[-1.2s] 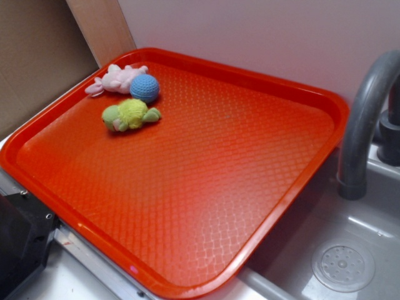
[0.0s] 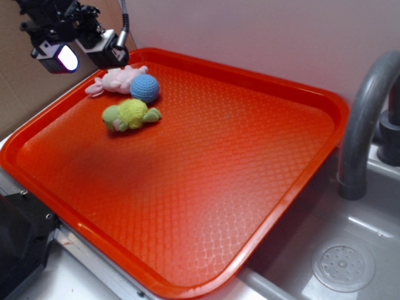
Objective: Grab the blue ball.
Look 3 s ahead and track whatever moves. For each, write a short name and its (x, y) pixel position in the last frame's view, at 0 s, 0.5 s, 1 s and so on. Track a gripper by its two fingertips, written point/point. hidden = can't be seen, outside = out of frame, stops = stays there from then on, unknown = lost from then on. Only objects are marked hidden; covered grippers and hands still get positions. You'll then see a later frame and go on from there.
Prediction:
blue crocheted ball: (145, 89) (145, 89) (145, 89) (153, 89) (147, 94) (141, 100) (138, 103)
green plush turtle: (129, 116) (129, 116) (129, 116) (128, 117) (122, 122) (116, 126) (112, 129)
pink plush bunny: (117, 80) (117, 80) (117, 80) (118, 76) (124, 74) (130, 71) (133, 70)
robot's right gripper: (83, 66)/(121, 62) (84, 64)/(122, 60) (113, 85)/(148, 83) (130, 81)/(164, 81) (142, 93)/(167, 93) (143, 102)/(165, 103) (126, 82)/(148, 85)

